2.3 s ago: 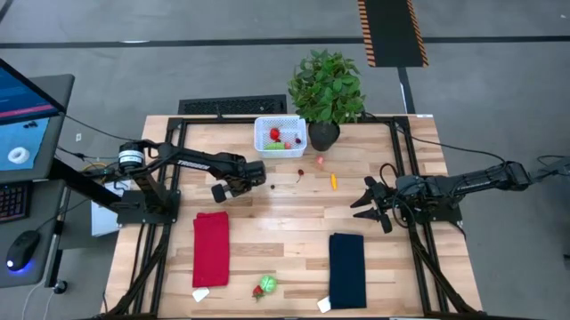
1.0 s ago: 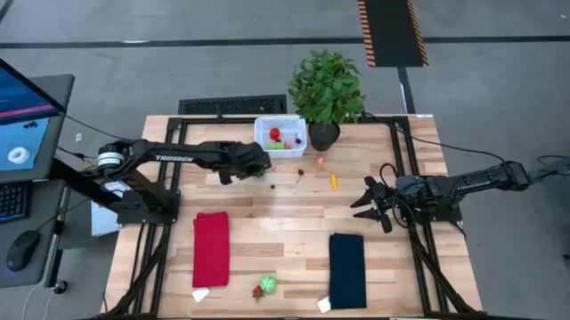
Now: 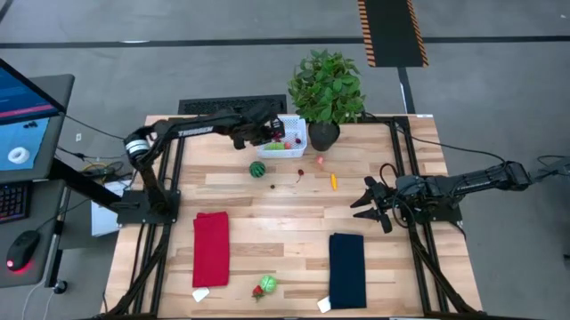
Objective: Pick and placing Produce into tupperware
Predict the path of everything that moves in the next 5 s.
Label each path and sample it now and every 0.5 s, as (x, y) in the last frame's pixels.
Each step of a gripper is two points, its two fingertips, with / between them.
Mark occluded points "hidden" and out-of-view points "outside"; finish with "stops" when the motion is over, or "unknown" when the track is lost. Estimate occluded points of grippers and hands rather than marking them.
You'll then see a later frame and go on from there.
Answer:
robot's left gripper: (269, 140)/(269, 140) (270, 142)/(271, 142) (265, 147)/(272, 147) (270, 162)/(271, 162) (270, 170)/(270, 170) (280, 174)/(280, 174) (286, 177)/(286, 178) (266, 197)/(266, 197) (254, 240)/(255, 240) (253, 268)/(253, 268) (255, 287)/(255, 287)

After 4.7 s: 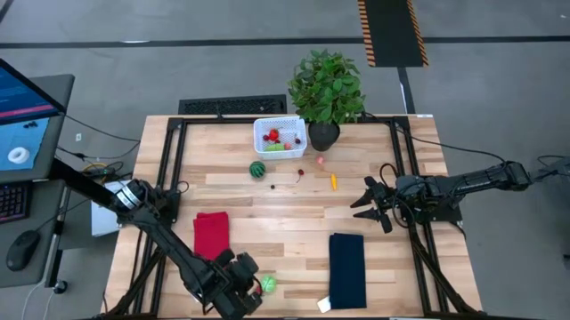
robot's left gripper: (255, 278)/(255, 278) (256, 293)/(256, 293) (252, 308)/(252, 308) (255, 310)/(255, 310) (255, 307)/(257, 309) (253, 303)/(261, 306) (252, 301)/(260, 303) (253, 300)/(261, 303) (255, 300)/(262, 303) (258, 300)/(260, 301) (259, 298)/(259, 298)

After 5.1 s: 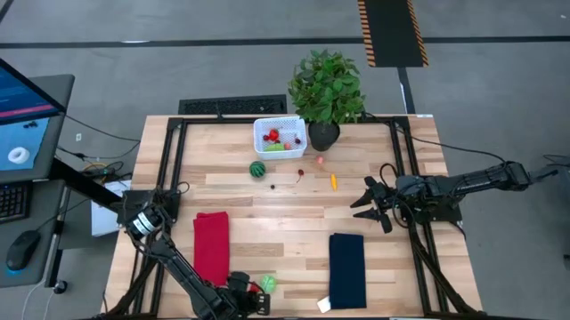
red strawberry with green leaves: (254, 290) (254, 269) (258, 229) (262, 198) hidden hidden hidden hidden hidden hidden (264, 141)
robot's left gripper: (259, 297)/(259, 297) (260, 277)/(260, 277) (258, 238)/(258, 238) (263, 187)/(263, 187) (267, 149)/(267, 149) (269, 140)/(269, 140) (268, 139)/(272, 141) (268, 152)/(273, 154) (268, 170)/(271, 172) (264, 171)/(264, 171) (266, 191)/(266, 191)

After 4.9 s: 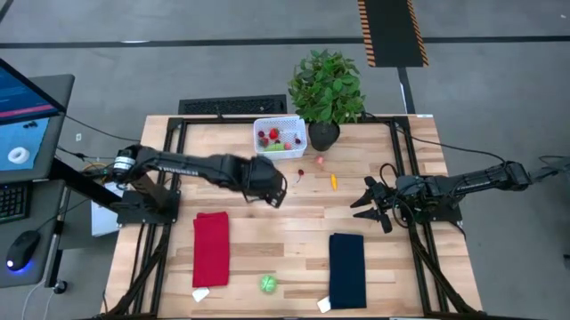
robot's left gripper: (267, 187)/(267, 187) (268, 204)/(268, 204) (257, 197)/(261, 196) (245, 189)/(259, 188) (246, 182)/(264, 182) (247, 176)/(265, 177) (248, 172)/(266, 174) stops

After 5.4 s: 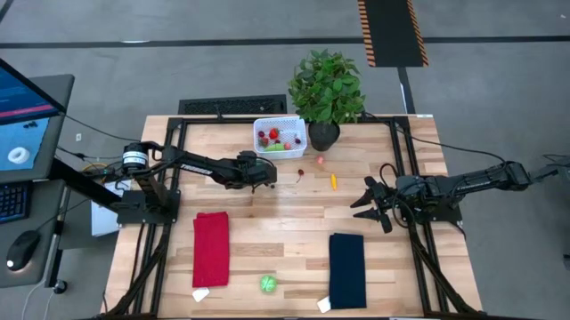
striped toy watermelon: (257, 169) (260, 169) (262, 167) (264, 161) (265, 157) hidden (266, 142) stops
robot's left gripper: (252, 170)/(266, 171) (253, 172)/(267, 172) (256, 174)/(269, 174) (256, 167)/(270, 167) (257, 151)/(272, 152) (259, 139)/(273, 140) (259, 139)/(272, 140) (259, 139)/(274, 140) (256, 141)/(274, 144) (258, 150)/(268, 151) (258, 167)/(258, 167)

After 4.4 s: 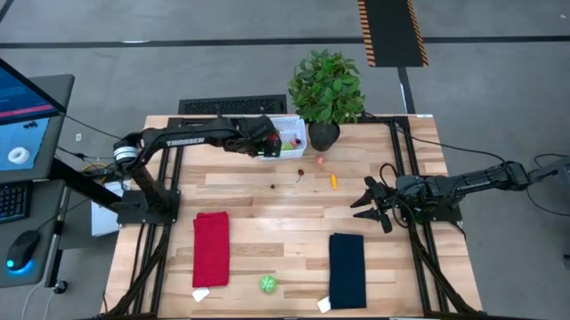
robot's left gripper: (257, 149)/(270, 151) (259, 163)/(259, 164) (252, 178)/(253, 178) (258, 192)/(258, 193) (265, 208)/(265, 209) (265, 207)/(265, 208) (264, 202)/(265, 204) (265, 199)/(266, 201) (269, 196)/(270, 197) (270, 191)/(270, 192) (269, 187)/(269, 188)
robot's right gripper: (353, 216)/(350, 207) (353, 216)/(350, 207) (353, 216)/(350, 207) (353, 216)/(350, 207) (353, 216)/(350, 207) (353, 216)/(350, 207) (352, 214)/(350, 205) (357, 198)/(352, 191) (362, 188)/(358, 179) (347, 173)/(350, 169) (342, 179)/(347, 176)

